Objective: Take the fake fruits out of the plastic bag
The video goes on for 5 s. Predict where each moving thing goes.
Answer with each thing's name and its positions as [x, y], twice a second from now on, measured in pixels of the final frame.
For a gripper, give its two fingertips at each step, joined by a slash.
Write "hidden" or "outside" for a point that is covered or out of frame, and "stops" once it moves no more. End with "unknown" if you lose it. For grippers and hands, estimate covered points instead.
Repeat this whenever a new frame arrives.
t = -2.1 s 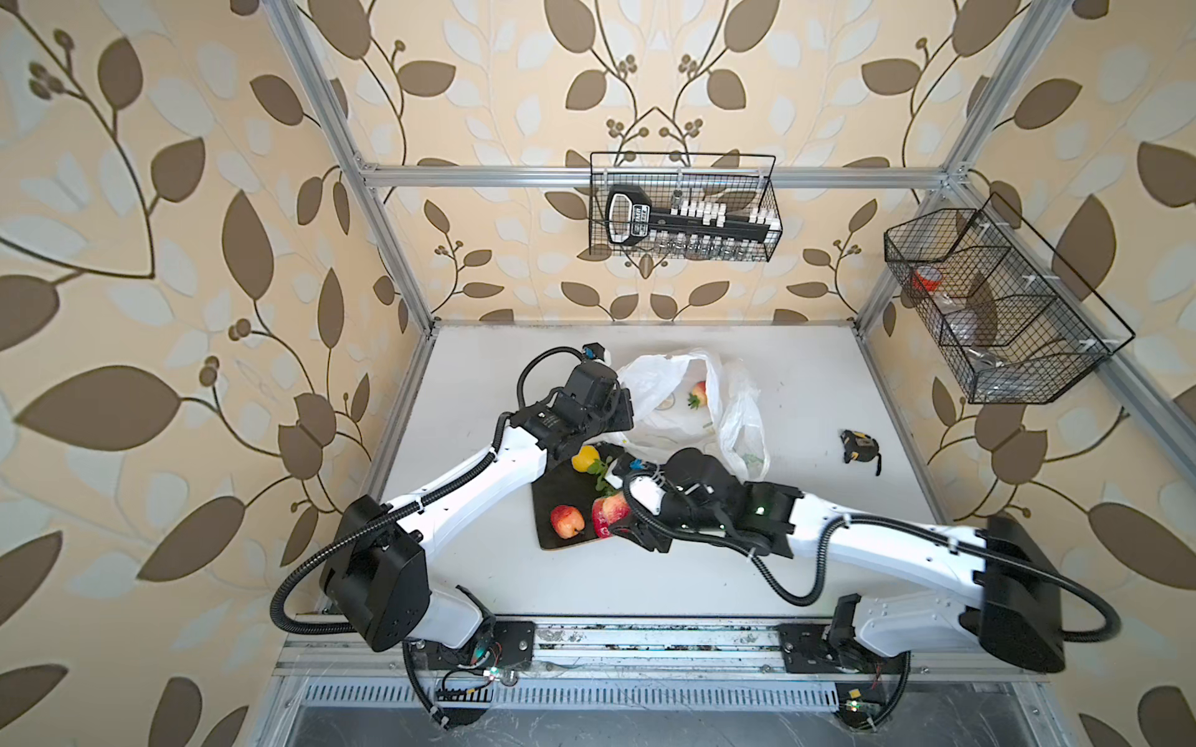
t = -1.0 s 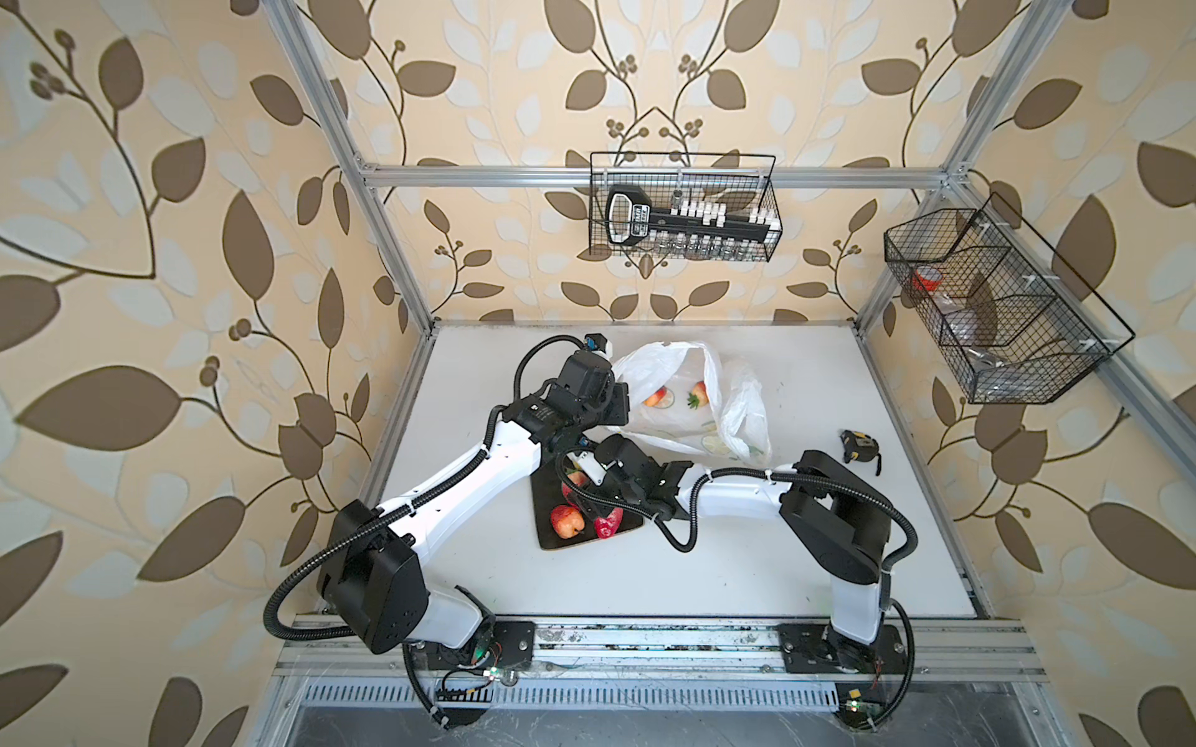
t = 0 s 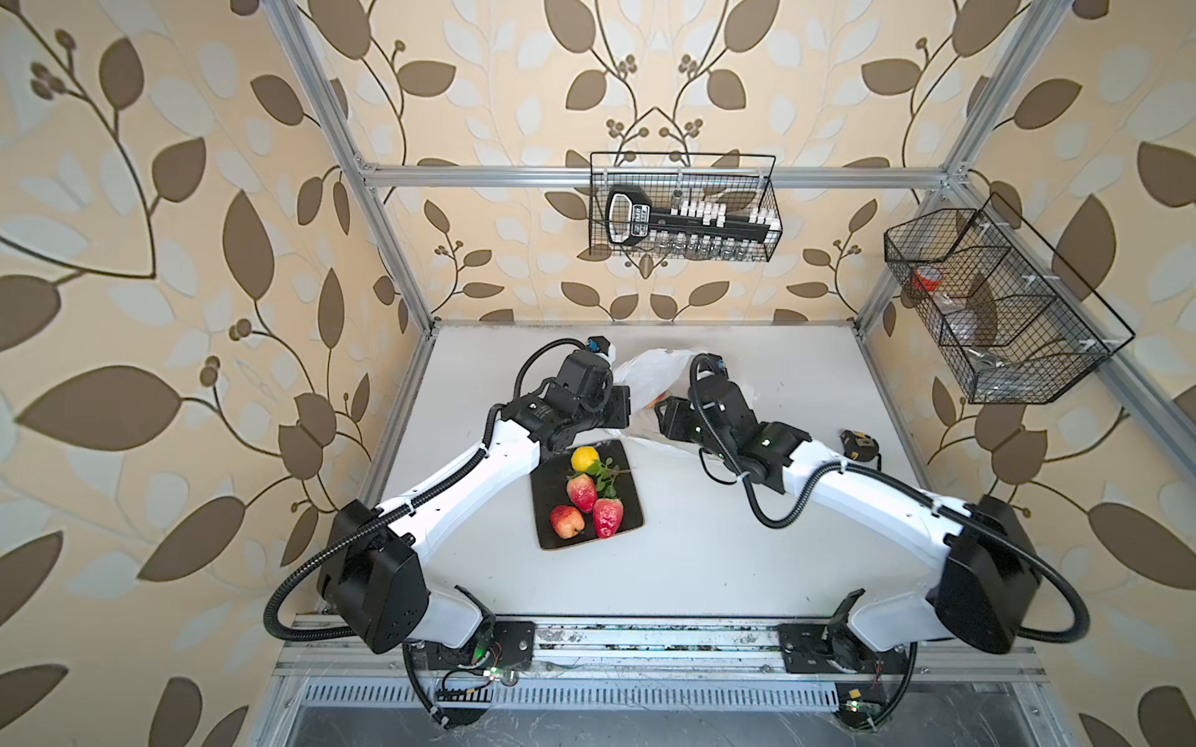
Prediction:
red-orange fake peach: [662, 403] hidden hidden hidden [662, 424] [678, 422] [656, 451] [617, 480] stops
robot's right gripper: [657, 407]/[679, 411] [652, 397]/[683, 412] [631, 387]/[662, 405] [638, 385]/[655, 396] [655, 407]/[670, 414] [666, 407]/[681, 412] [653, 438]/[665, 435] [602, 481]/[611, 470] [595, 476]/[609, 458] [595, 467]/[613, 440] [664, 408]/[698, 403]

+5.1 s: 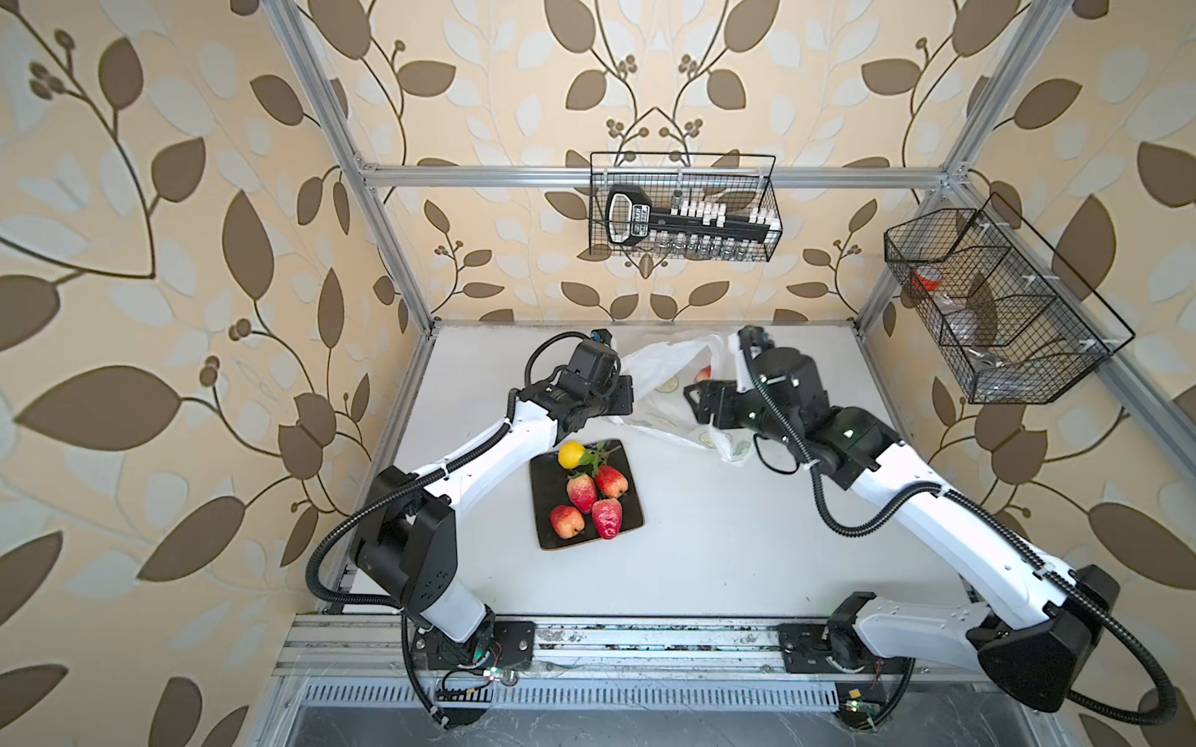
robot's left gripper: [628, 389]/[628, 389] [631, 394]/[631, 394] [626, 399]/[626, 399] [622, 406]/[622, 406] [620, 408]/[620, 408] [611, 408]/[611, 408] [621, 402]/[621, 402] [635, 409]/[635, 409] stops
robot's right gripper: [686, 391]/[724, 391] [752, 361]/[796, 377] [759, 359]/[781, 388] [738, 364]/[747, 382] [734, 366]/[742, 387] [734, 365]/[735, 366] [739, 318]/[740, 319] [761, 353]/[764, 357] [758, 345]/[785, 362] [659, 418]/[681, 424] [656, 412]/[685, 425]

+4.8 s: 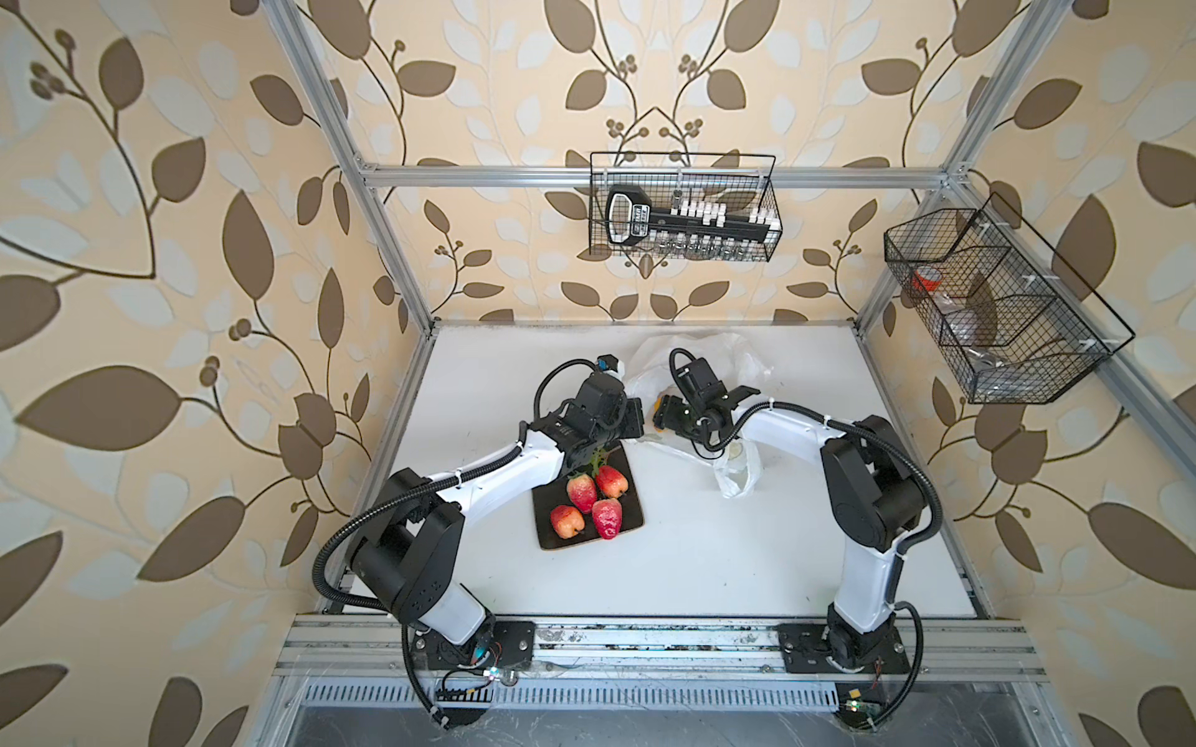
yellow fake pear: [663, 413] [667, 414] [672, 411] [682, 421] [692, 429] [652, 461] [578, 469] hidden hidden [553, 486] [553, 486]
robot's left gripper: [641, 409]/[642, 409] [643, 413]/[643, 413] [640, 413]/[640, 413] [643, 400]/[643, 400] [636, 400]/[664, 399] [591, 376]/[639, 373] [444, 403]/[498, 375] [423, 436]/[479, 408] [429, 435]/[485, 408] [441, 421]/[497, 397] [551, 385]/[599, 381]
robot's right gripper: [655, 418]/[683, 429] [659, 407]/[685, 418] [667, 404]/[685, 412] [667, 419]/[684, 425] [679, 427]/[695, 425] [638, 471]/[649, 452] [543, 489]/[561, 471] [532, 476]/[553, 463] [532, 486]/[560, 468] [527, 460]/[562, 441] [649, 405]/[671, 408]

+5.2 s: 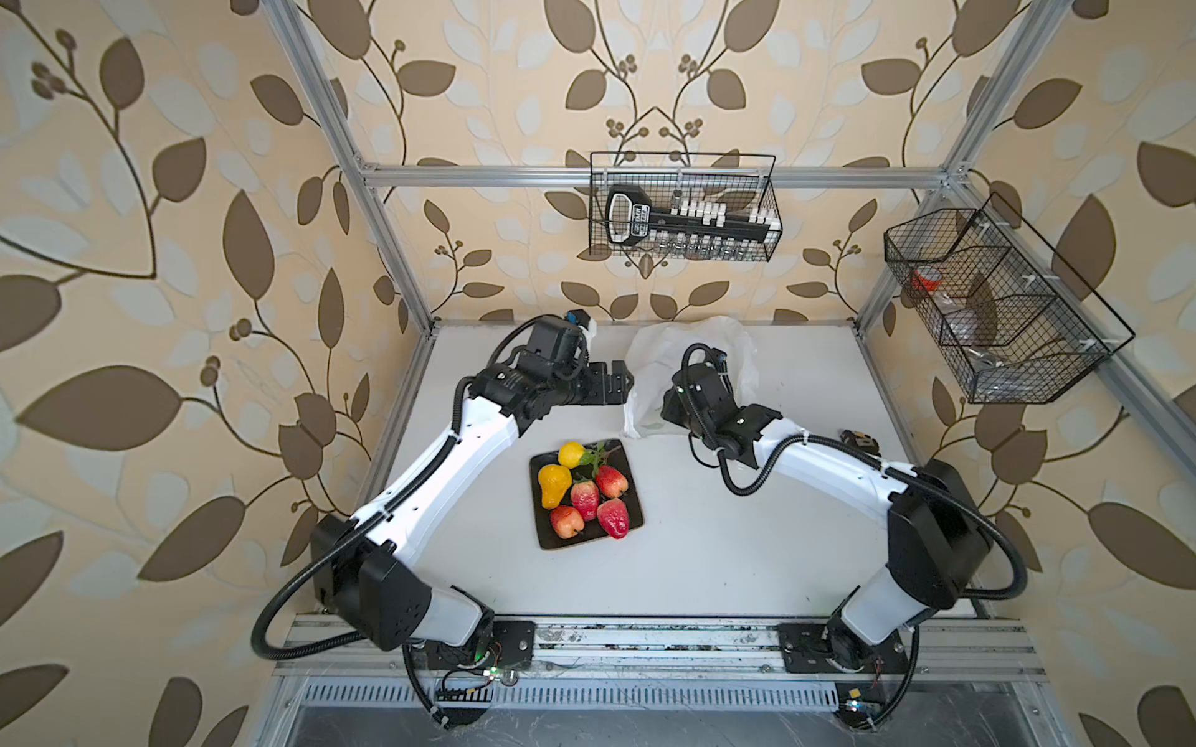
white plastic bag: [693, 388] [695, 388] [714, 387] [724, 394] [711, 388] [699, 380] [686, 377] stops
robot's left gripper: [590, 378]/[634, 380] [636, 382]/[676, 385] [661, 372]/[661, 372] [698, 365]/[698, 365] [673, 397]/[673, 397] [674, 397]/[674, 397] [675, 397]/[675, 397] [669, 395]/[669, 395] [623, 358]/[668, 366] [583, 379]/[614, 357] [623, 357]/[623, 357]
robot's right gripper: [666, 396]/[683, 403] [668, 389]/[679, 398] [679, 392]/[690, 402] [701, 388]/[719, 411] [691, 382]/[713, 405] [665, 374]/[689, 396] [648, 378]/[663, 393] [650, 388]/[651, 388] [650, 378]/[658, 386] [648, 379]/[660, 392] [645, 378]/[663, 395]

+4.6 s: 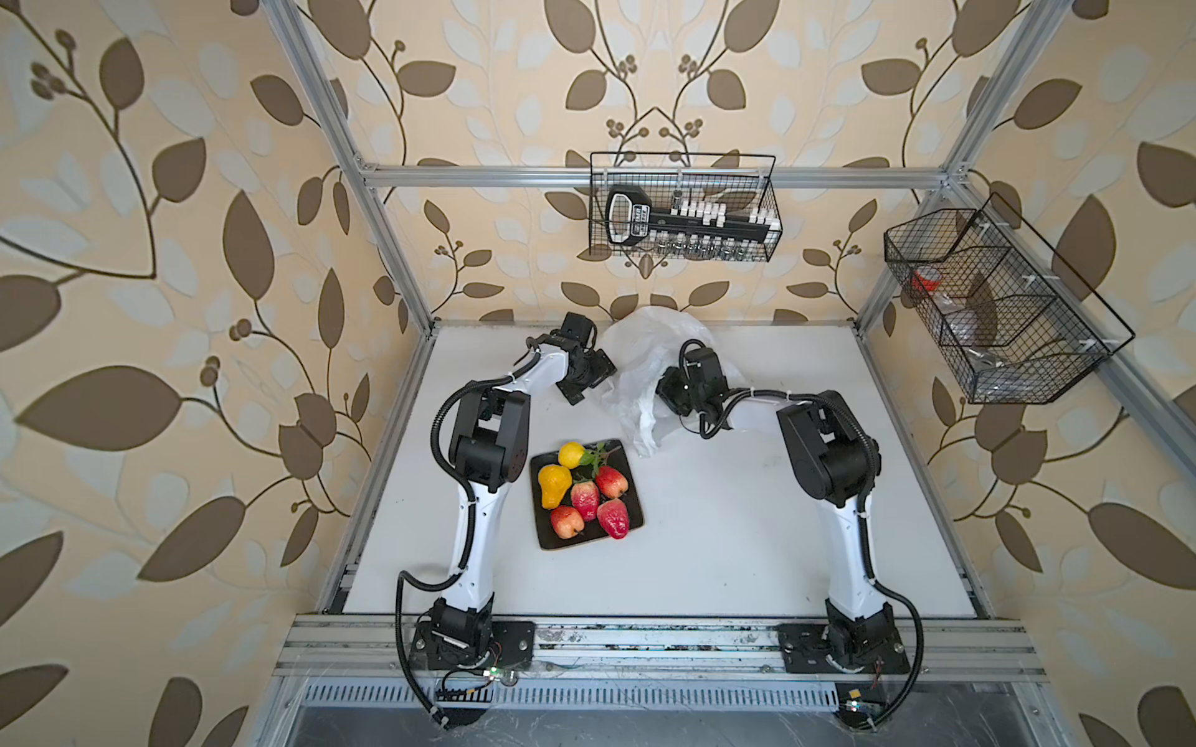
fake strawberry with green leaves: hidden hidden hidden hidden [684, 390] [688, 412] [634, 439] hidden [589, 471] stops
robot's left gripper: [589, 388]/[616, 368] [636, 356]/[636, 356] [642, 351]/[642, 351] [631, 356]/[631, 356] [614, 363]/[615, 363] [609, 365]/[627, 354] [575, 332]/[609, 312] [489, 376]/[532, 354] [447, 406]/[493, 384] [459, 445]/[505, 436] [477, 444]/[521, 439]
robot's right gripper: [648, 380]/[660, 393] [645, 376]/[664, 394] [651, 369]/[675, 386] [657, 377]/[672, 384] [673, 375]/[689, 381] [690, 395]/[706, 397] [578, 471]/[592, 456] [571, 477]/[593, 458] [613, 436]/[651, 409] [817, 456]/[867, 475] [788, 428]/[834, 436]

